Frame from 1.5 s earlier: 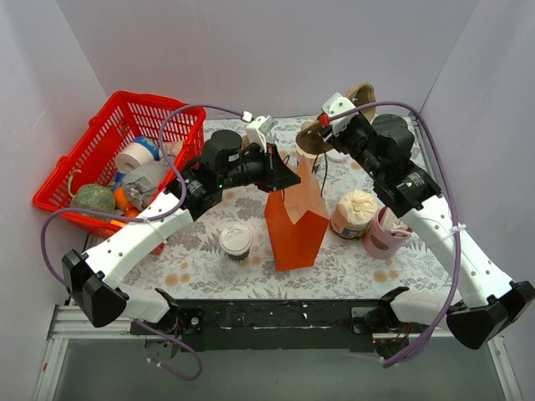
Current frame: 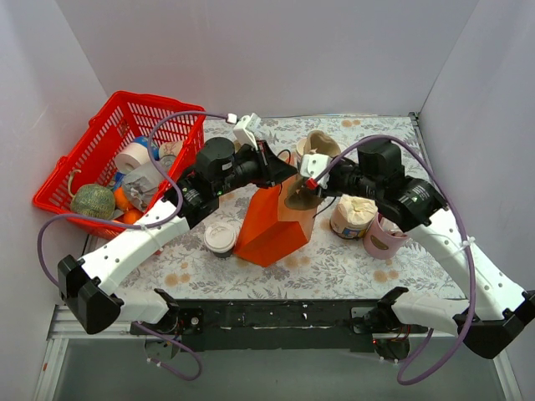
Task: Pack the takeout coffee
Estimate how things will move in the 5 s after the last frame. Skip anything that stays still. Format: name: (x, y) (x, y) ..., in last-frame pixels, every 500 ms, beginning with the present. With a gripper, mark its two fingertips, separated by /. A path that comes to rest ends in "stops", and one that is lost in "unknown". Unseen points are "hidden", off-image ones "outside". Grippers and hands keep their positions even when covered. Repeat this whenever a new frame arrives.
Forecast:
orange paper bag: (275, 222) (273, 222) (269, 224) (260, 228) (272, 232) (271, 236) (262, 235) (271, 234) (270, 227) (275, 217) (283, 223)
brown cardboard cup carrier: (312, 170) (298, 185) (295, 194) (294, 203) (297, 202) (297, 219) (298, 220) (300, 220) (301, 215) stops
robot's left gripper: (296, 169)/(296, 169) (293, 170)/(294, 170) (290, 173)/(290, 173) (290, 174)/(291, 174) (288, 182)/(289, 182) (287, 188)/(288, 188) (292, 197)/(293, 197) (296, 204)/(296, 204) (296, 212)/(297, 212) stops
robot's right gripper: (305, 179)/(308, 166) (295, 186)/(297, 177) (296, 189)/(300, 182) (295, 202)/(298, 194) (298, 201)/(301, 193) (297, 218)/(297, 212) (294, 212)/(295, 209) (296, 215)/(296, 208) (301, 210)/(303, 203) (301, 200)/(305, 195) (307, 194)/(311, 188)

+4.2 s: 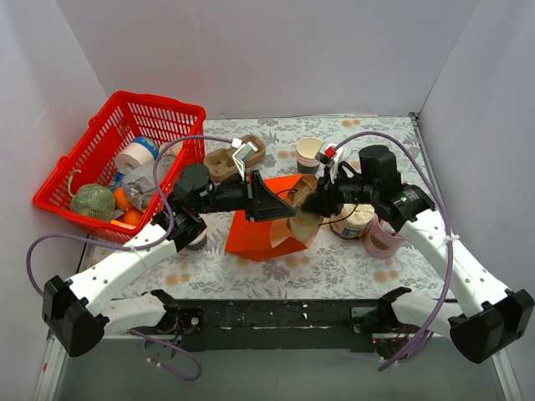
orange paper bag: (271, 220) (278, 216) (287, 229) (290, 229) (295, 220) (298, 208) (298, 220) (300, 225) (302, 224) (300, 221) (298, 219)
robot's left gripper: (296, 212)/(296, 212) (295, 210)/(295, 210) (298, 208)/(298, 208) (285, 199)/(285, 199) (276, 197)/(276, 197) (278, 184)/(277, 184) (267, 182)/(278, 178) (261, 210)/(284, 205) (273, 214)/(280, 212) (279, 199)/(280, 199) (282, 200)/(283, 200)
robot's right gripper: (302, 206)/(305, 200) (303, 197)/(307, 192) (302, 204)/(306, 197) (296, 222)/(299, 213) (300, 216)/(303, 207) (303, 203)/(307, 197) (299, 207)/(302, 202) (303, 214)/(307, 210) (305, 214)/(309, 209) (308, 221)/(311, 216) (307, 224)/(310, 220)

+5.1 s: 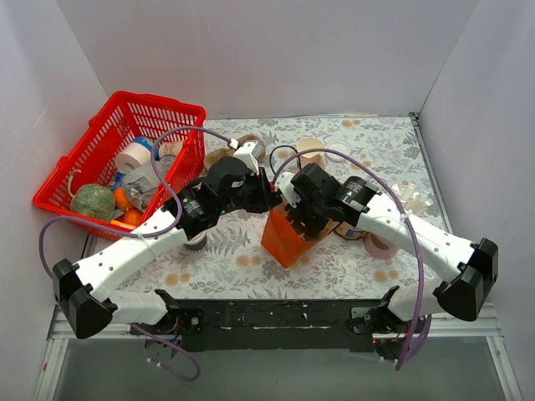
orange paper bag: (298, 218) (300, 218) (302, 219) (303, 221) (304, 220) (307, 215) (309, 210) (309, 204) (305, 186) (305, 188) (305, 191)
brown cardboard cup carrier: (304, 217) (304, 215) (306, 213) hidden hidden hidden (311, 211) (310, 206) (305, 191) (302, 190) (299, 189)
robot's left gripper: (282, 199)/(282, 199) (281, 198)/(282, 198) (286, 201)/(287, 201) (291, 203)/(292, 203) (290, 205)/(291, 205) (289, 204)/(290, 204) (288, 195)/(289, 195) (285, 192)/(286, 192) (278, 181)/(279, 181) (275, 170)/(276, 171) (279, 181)/(280, 182)
robot's right gripper: (307, 225)/(310, 220) (301, 229)/(316, 208) (300, 208)/(317, 194) (295, 226)/(303, 222) (299, 233)/(309, 229) (302, 231)/(316, 225) (294, 184)/(321, 172) (294, 150)/(323, 139) (309, 139)/(340, 136) (330, 144)/(364, 145) (344, 162)/(378, 155)

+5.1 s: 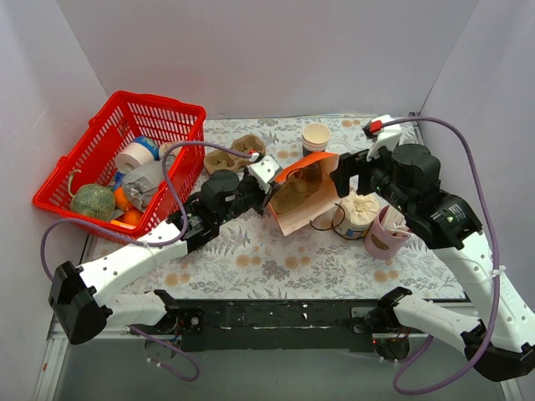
orange paper bag: (305, 192) (308, 201) (316, 195) (309, 215) (317, 219) (320, 215) stops
brown cardboard cup carrier: (298, 189) (301, 201) (313, 207) (311, 218) (316, 220) (317, 216) hidden hidden hidden hidden hidden
robot's left gripper: (280, 185)/(281, 186) (286, 193)/(287, 193) (291, 191)/(292, 191) (282, 202)/(283, 202) (296, 210)/(297, 210) (295, 210)/(296, 210) (300, 214)/(301, 214) stops
robot's right gripper: (331, 173)/(361, 161) (310, 195)/(322, 188) (317, 183)/(329, 180) (312, 153)/(321, 150) (294, 186)/(300, 184) (310, 210)/(314, 209) (307, 233)/(309, 232) (312, 244)/(315, 243) (313, 242)/(317, 241) (309, 220)/(316, 219) (312, 253)/(316, 251)

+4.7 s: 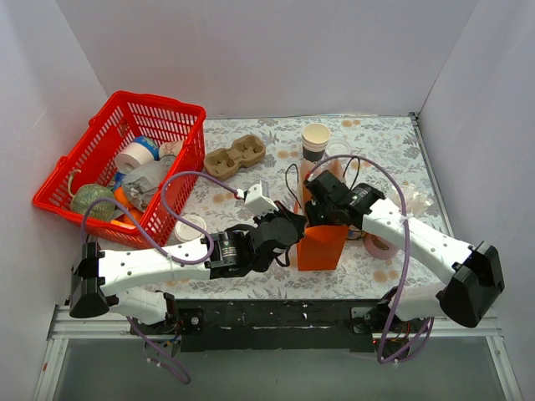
orange paper bag: (321, 218) (321, 218) (322, 216) (326, 214) (329, 216) (325, 218) (308, 226) (307, 228) (310, 214) (299, 213) (301, 222)
brown cardboard cup carrier: hidden hidden hidden (321, 217) (317, 219) hidden hidden hidden (306, 214) (298, 218) (303, 224)
robot's left gripper: (303, 217)/(304, 217) (302, 216)/(303, 216) (304, 217)/(305, 217) (303, 217)/(304, 217) (298, 224)/(299, 224) (302, 234)/(303, 235) (295, 242)/(296, 243) (278, 240)/(278, 240) (292, 208)/(293, 208) (287, 211)/(288, 211) (284, 210)/(284, 210)
robot's right gripper: (312, 239)/(318, 237) (315, 253)/(319, 251) (307, 236)/(315, 234) (305, 181)/(333, 174) (312, 171)/(334, 153) (330, 167)/(354, 149) (339, 180)/(369, 170) (339, 192)/(368, 183) (320, 208)/(339, 188) (306, 205)/(315, 194) (305, 223)/(310, 215)

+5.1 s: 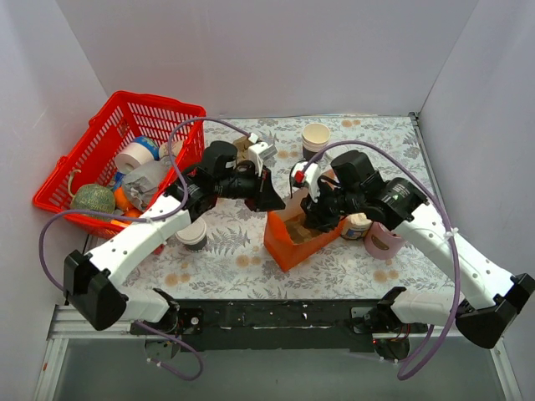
orange paper bag: (303, 225) (311, 233) stops
brown cardboard cup carrier: (306, 226) (307, 233) (308, 234) (308, 235) (308, 235) hidden hidden hidden (309, 237) stops
robot's right gripper: (302, 225)/(305, 218) (294, 220)/(294, 215) (301, 240)/(300, 239) (311, 246)/(311, 246) (306, 253)/(306, 253) (305, 264)/(305, 264) (307, 262)/(307, 262) (296, 251)/(296, 251) (308, 250)/(308, 250) (303, 241)/(303, 241) (293, 255)/(293, 255)

